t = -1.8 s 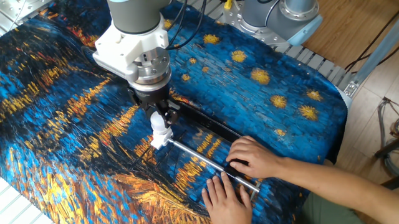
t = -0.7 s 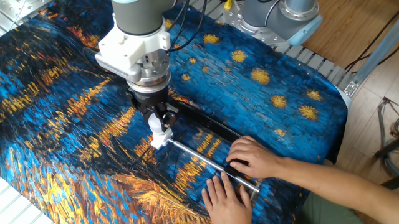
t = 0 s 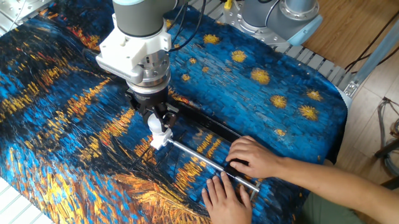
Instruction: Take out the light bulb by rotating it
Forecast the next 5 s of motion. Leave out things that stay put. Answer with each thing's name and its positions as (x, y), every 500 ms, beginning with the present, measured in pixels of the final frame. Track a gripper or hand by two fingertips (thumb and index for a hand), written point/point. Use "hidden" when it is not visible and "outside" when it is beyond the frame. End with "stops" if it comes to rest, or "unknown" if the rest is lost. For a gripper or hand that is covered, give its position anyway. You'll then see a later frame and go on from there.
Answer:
white light bulb: (156, 124) (153, 128) (153, 130) (153, 129) (153, 129) (151, 130) (150, 131) (151, 129) stops
white bulb socket: (161, 138) (156, 142) stops
gripper: (159, 126)/(150, 122) (151, 127)/(144, 124) (147, 129)/(140, 128) (147, 132)/(141, 131) (144, 132)/(142, 132) (148, 133)/(134, 136) (160, 130)/(133, 137) (169, 125)/(142, 127) (168, 124)/(144, 121) stops

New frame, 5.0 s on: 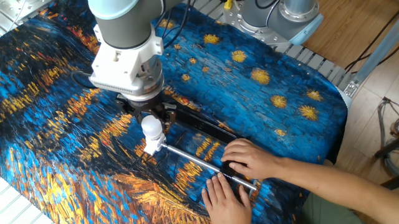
gripper: (165, 125)/(142, 120) (164, 126)/(142, 121) (165, 127)/(146, 122) (164, 127)/(149, 123) (159, 125)/(149, 123) (152, 126)/(148, 125) (147, 128)/(145, 127) (142, 126)/(141, 126) (144, 128)/(144, 128) (143, 131)/(142, 131) (141, 135)/(141, 135)

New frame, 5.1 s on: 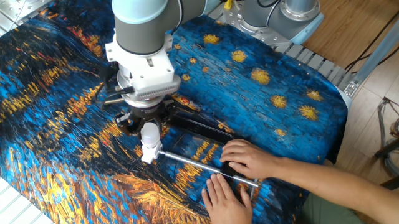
white light bulb: (150, 135) (148, 138) (147, 142) (147, 144) (147, 145) (148, 143) (151, 137) (154, 132) stops
white bulb socket: (152, 151) (149, 155) (147, 161) (149, 159) (151, 158) (153, 155) (155, 150) (157, 145) stops
hand on the right: (229, 164)/(221, 160) (229, 163)/(219, 161) (228, 163)/(218, 161) (228, 165)/(220, 162) (229, 167)/(221, 164) (231, 170)/(222, 165) (233, 173)/(222, 166) (236, 177)/(222, 167) stops
gripper: (141, 136)/(141, 136) (138, 139)/(138, 139) (137, 144)/(135, 145) (146, 141)/(124, 153) (148, 134)/(124, 147) (159, 124)/(133, 127) (167, 127)/(147, 122) (165, 130)/(146, 123) (162, 132)/(143, 124) (160, 133)/(144, 126) (160, 132)/(146, 126)

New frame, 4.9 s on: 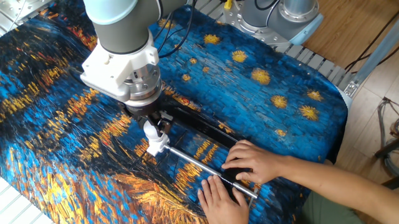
gripper: (161, 133)/(145, 126) (161, 131)/(146, 124) (161, 132)/(144, 124) (162, 135)/(144, 126) (162, 135)/(146, 128) (158, 133)/(147, 128) (154, 133)/(147, 130) (154, 133)/(147, 132) (153, 129)/(147, 129) (151, 130)/(145, 131) (148, 129)/(143, 130)

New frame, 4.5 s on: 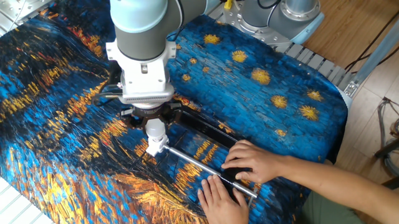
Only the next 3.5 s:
white light bulb: (156, 131) (151, 127) (146, 124) (142, 121) (129, 120) (120, 123) (115, 140) (115, 142)
hand on the left: (234, 189)/(215, 175) (234, 189)/(215, 175) (234, 189)/(215, 175) (234, 189)/(214, 175) (236, 189)/(217, 177) (236, 190)/(219, 178) (236, 190)/(221, 181) (236, 190)/(223, 182)
gripper: (151, 130)/(145, 131) (148, 129)/(143, 130) (147, 123)/(142, 124) (146, 117)/(138, 118) (154, 114)/(128, 117) (148, 114)/(128, 114) (139, 113)/(128, 110) (141, 111)/(136, 109)

